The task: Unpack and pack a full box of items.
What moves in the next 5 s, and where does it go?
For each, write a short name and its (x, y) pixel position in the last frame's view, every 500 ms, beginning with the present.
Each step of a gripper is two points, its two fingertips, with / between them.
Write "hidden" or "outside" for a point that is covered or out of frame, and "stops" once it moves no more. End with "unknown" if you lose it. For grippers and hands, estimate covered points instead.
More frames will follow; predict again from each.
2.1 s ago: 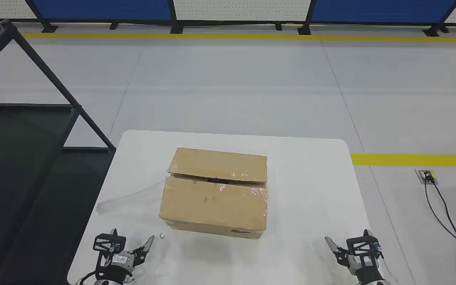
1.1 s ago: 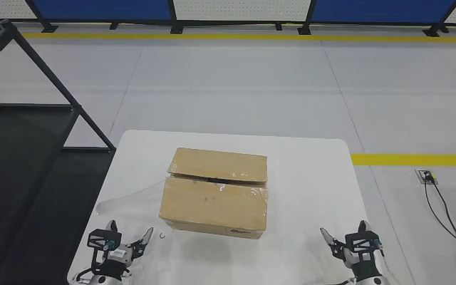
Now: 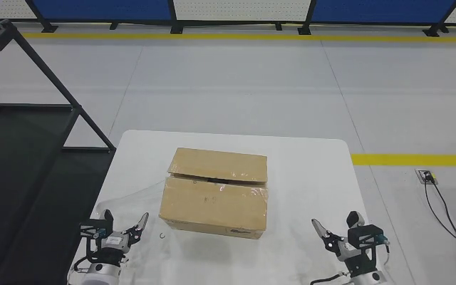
robot's left gripper: (104, 211)/(149, 214) (120, 200)/(164, 205) (129, 200)/(173, 209) (125, 203)/(169, 210) (95, 209)/(141, 209) (101, 208)/(145, 207) (100, 202)/(143, 200) (102, 202)/(144, 200) (105, 199)/(147, 199) (120, 201)/(162, 214) (143, 214)/(181, 241)
robot's right gripper: (310, 221)/(354, 212) (296, 216)/(337, 207) (291, 218)/(330, 206) (287, 222)/(322, 207) (276, 208)/(294, 193) (276, 199)/(290, 189) (281, 186)/(280, 182) (273, 193)/(272, 185) (280, 229)/(271, 203) (275, 263)/(269, 222) (274, 267)/(268, 228)

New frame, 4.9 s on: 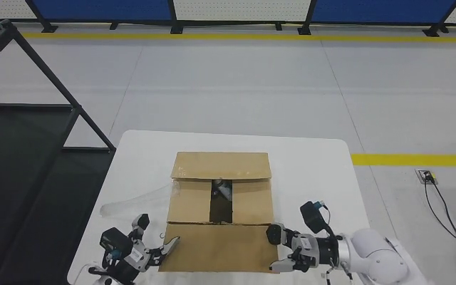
robot's right gripper: (272, 271)/(268, 230) (288, 224)/(280, 206) (271, 207)/(266, 203) (255, 175)/(257, 187) (250, 149)/(252, 162) (237, 124)/(248, 138) (235, 122)/(246, 139) (233, 109)/(248, 133) (233, 115)/(250, 138) (236, 117)/(255, 140) (233, 107)/(247, 130)

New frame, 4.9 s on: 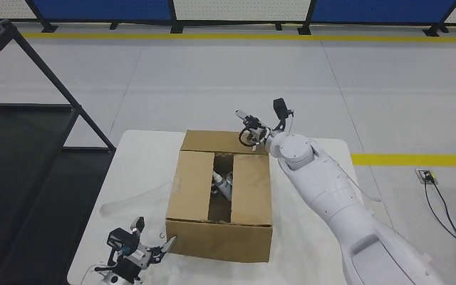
robot's left gripper: (138, 216)/(177, 237) (104, 212)/(146, 225) (96, 212)/(138, 221) (101, 212)/(143, 222) (104, 213)/(145, 223) (91, 215)/(135, 222) (94, 208)/(143, 220) (83, 200)/(131, 202) (78, 213)/(124, 209) (86, 216)/(132, 215) (84, 214)/(131, 215)
robot's right gripper: (236, 110)/(253, 134) (217, 132)/(231, 149) (209, 155)/(225, 170) (198, 153)/(212, 172) (191, 136)/(201, 158) (164, 128)/(179, 154) (138, 135)/(159, 161) (139, 138)/(159, 162) (166, 123)/(177, 144) (175, 131)/(188, 151) (147, 139)/(166, 157)

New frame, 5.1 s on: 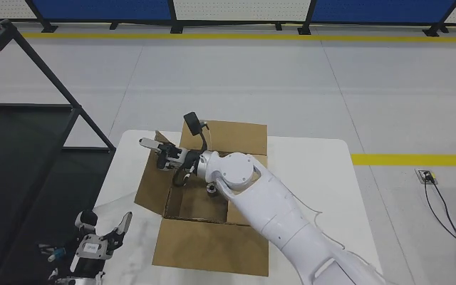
robot's left gripper: (84, 211)/(132, 213) (87, 198)/(137, 203) (84, 203)/(130, 202) (90, 211)/(133, 208) (96, 214)/(138, 212) (89, 213)/(134, 211) (85, 213)/(131, 211) (77, 212)/(126, 212) (86, 201)/(142, 222) (166, 179)/(203, 201) (169, 179)/(205, 199)
robot's right gripper: (142, 140)/(162, 159) (132, 144)/(154, 165) (144, 132)/(159, 151) (180, 119)/(185, 137) (192, 119)/(194, 138) (197, 118)/(198, 138) (199, 118)/(201, 139) (203, 125)/(208, 143) (233, 139)/(233, 145) (272, 159)/(270, 160) (272, 159)/(270, 160)

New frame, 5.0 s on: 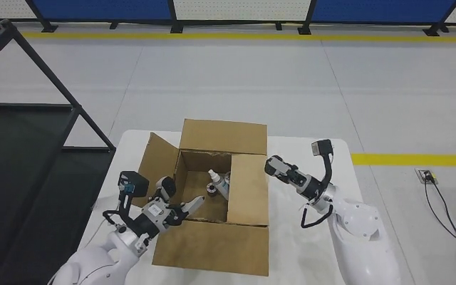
robot's left gripper: (170, 179)/(204, 199) (187, 176)/(213, 181) (204, 183)/(227, 178) (222, 184)/(243, 178) (231, 185)/(250, 179) (232, 182)/(251, 181) (251, 174)/(280, 182) (283, 177)/(318, 188) (289, 181)/(325, 192) (291, 192)/(328, 201) (291, 195)/(329, 203)
robot's right gripper: (270, 160)/(268, 161) (276, 178)/(275, 167) (290, 179)/(287, 167) (296, 178)/(291, 167) (299, 177)/(294, 166) (299, 180)/(294, 166) (336, 187)/(321, 170) (387, 199)/(363, 180) (386, 198)/(361, 180) (386, 200)/(362, 182) (390, 202)/(365, 185)

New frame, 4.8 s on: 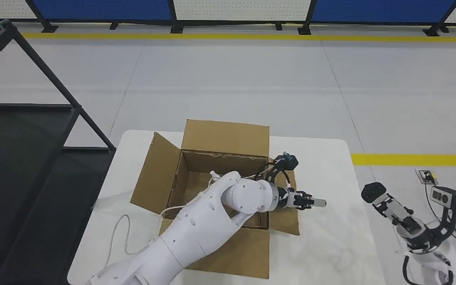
robot's left gripper: (291, 196)/(328, 203) (289, 197)/(327, 202) (295, 169)/(332, 174) (213, 167)/(241, 178) (173, 196)/(191, 206) (139, 186)/(139, 184) (65, 209)/(39, 202) stops
robot's right gripper: (391, 203)/(366, 185) (388, 200)/(363, 183) (392, 197)/(363, 180) (318, 203)/(314, 173) (280, 201)/(289, 171) (229, 212)/(251, 176) (203, 202)/(229, 169) (201, 194)/(228, 166) (206, 186)/(223, 170) (212, 177)/(217, 173) (213, 175)/(217, 171)

